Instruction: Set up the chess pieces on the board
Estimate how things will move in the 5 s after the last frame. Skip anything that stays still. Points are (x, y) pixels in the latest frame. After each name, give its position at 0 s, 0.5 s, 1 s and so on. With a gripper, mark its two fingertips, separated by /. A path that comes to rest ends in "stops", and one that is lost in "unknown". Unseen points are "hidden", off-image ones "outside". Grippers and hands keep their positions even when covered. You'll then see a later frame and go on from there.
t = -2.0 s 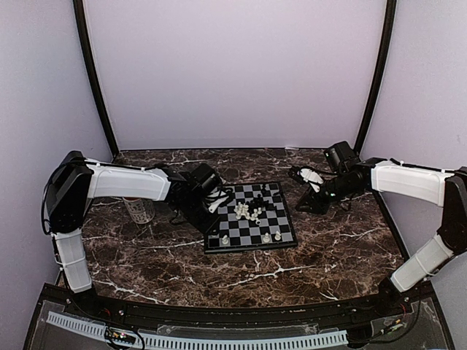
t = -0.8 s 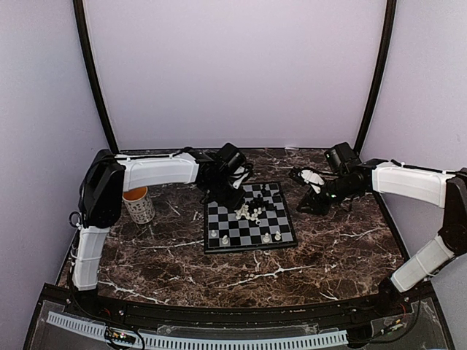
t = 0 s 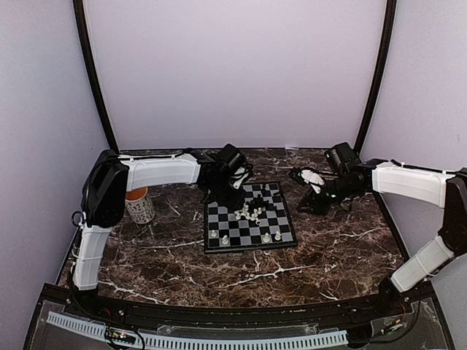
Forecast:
white pawn: (237, 209) hidden (234, 206) (234, 206) (233, 209) (229, 217) (225, 225) (223, 230) hidden hidden (223, 232)
left gripper: (235, 210)/(239, 207) (233, 210)/(237, 207) (232, 206)/(236, 204) (232, 206)/(236, 203) (231, 209)/(235, 206) (227, 217)/(231, 214) (223, 225)/(228, 222) (221, 230)/(225, 228) (221, 233)/(225, 230) (220, 235)/(225, 232) (222, 226)/(227, 223)

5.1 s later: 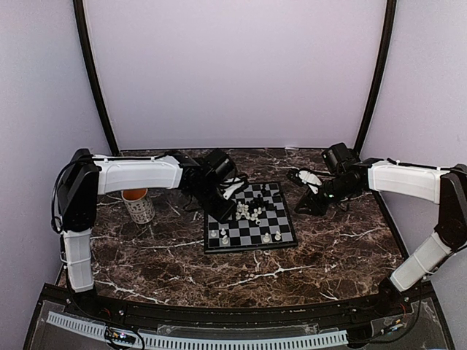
left gripper: (223, 222)/(228, 219) (231, 210)/(236, 206) (231, 213)/(236, 209) (230, 215)/(235, 211) (226, 210)/(231, 206) (226, 202)/(231, 198) (234, 205)/(238, 201) (228, 213)/(233, 209) (233, 217)/(237, 212) (234, 219)/(238, 215) (229, 222)/(232, 217)

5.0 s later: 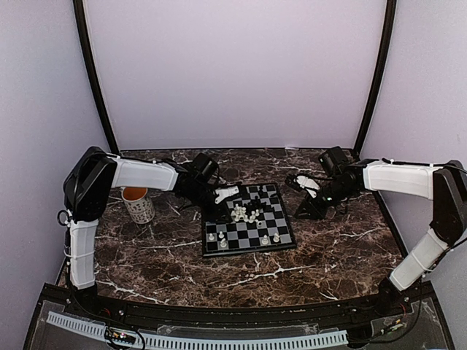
white bishop: (234, 214) (235, 214) (235, 212) hidden (233, 218) (232, 218) (243, 180) (255, 177) (257, 177) (259, 182) (252, 211)
left gripper: (228, 222)/(232, 217) (229, 220)/(233, 215) (233, 219)/(237, 214) (237, 222)/(240, 217) (230, 222)/(233, 218) (228, 221)/(231, 217) (241, 183)/(242, 179) (255, 180)/(255, 176) (257, 180)/(257, 176) (253, 186)/(252, 177) (208, 170)/(209, 166)
right gripper: (293, 214)/(296, 217) (293, 214)/(296, 217) (293, 214)/(295, 217) (293, 214)/(295, 217) (293, 214)/(295, 217) (292, 210)/(294, 212) (276, 173)/(277, 177) (261, 170)/(264, 175) (258, 174)/(259, 178) (260, 180)/(261, 183) (252, 208)/(255, 211)

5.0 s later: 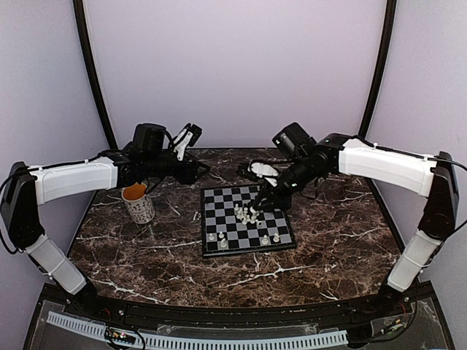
white bishop: (253, 209) (236, 237) (234, 242) (234, 242) (235, 243) hidden (235, 244) stops
left gripper: (209, 171)/(209, 167) (192, 156)/(192, 153) (191, 153)/(191, 150) (193, 154)/(193, 150) (193, 155)/(193, 151) (194, 155)/(194, 151) (195, 159)/(195, 155) (202, 163)/(202, 159) (207, 167)/(207, 163) (209, 168)/(209, 165) (210, 170)/(210, 166)
right gripper: (252, 206)/(255, 209) (234, 235)/(239, 236) (231, 241)/(236, 241) (231, 241)/(236, 241) (232, 243)/(237, 243) (232, 244)/(238, 245) (230, 238)/(238, 240) (258, 226)/(264, 229) (260, 222)/(265, 226) (257, 221)/(262, 225) (256, 221)/(261, 225)

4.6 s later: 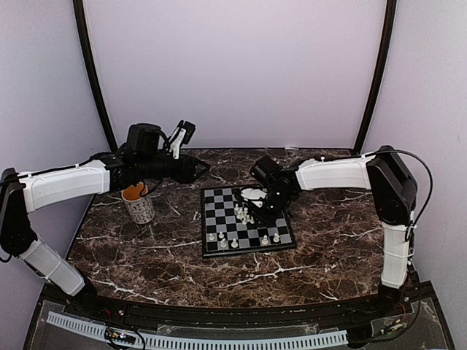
white pawn: hidden hidden hidden hidden (259, 209) (253, 201) (253, 201) hidden hidden (271, 193) hidden
left gripper: (209, 168)/(209, 165) (211, 170)/(211, 166) (212, 172)/(212, 168) (217, 176)/(217, 172) (233, 182)/(233, 178) (252, 188)/(251, 182) (256, 196)/(255, 192) (256, 198)/(256, 195) (258, 194)/(259, 191) (268, 194)/(269, 191) (279, 212)/(282, 209)
right gripper: (256, 221)/(261, 225) (257, 221)/(261, 225) (257, 222)/(261, 225) (259, 219)/(262, 222) (259, 207)/(261, 211) (254, 200)/(256, 203) (252, 200)/(255, 203) (252, 200)/(255, 204) (263, 202)/(267, 207) (297, 211)/(301, 217) (316, 215)/(321, 219)

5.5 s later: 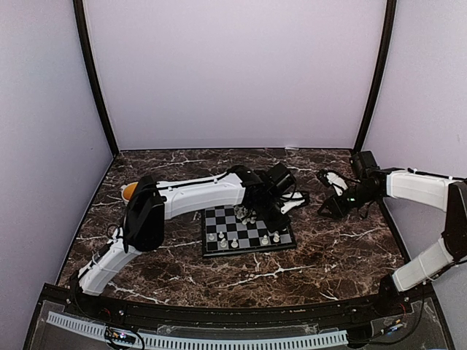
white pawn: (236, 207) (236, 207) (236, 207) (236, 207) (236, 207) (236, 207) (237, 207) (242, 206) (252, 198) (274, 216) (273, 225)
left gripper: (280, 230)/(285, 227) (280, 231)/(285, 228) (280, 232)/(285, 228) (275, 213)/(281, 210) (239, 194)/(245, 192) (232, 199)/(239, 197) (235, 204)/(241, 201) (239, 205)/(244, 203) (250, 198)/(254, 195) (272, 216)/(276, 213) (271, 225)/(275, 222)

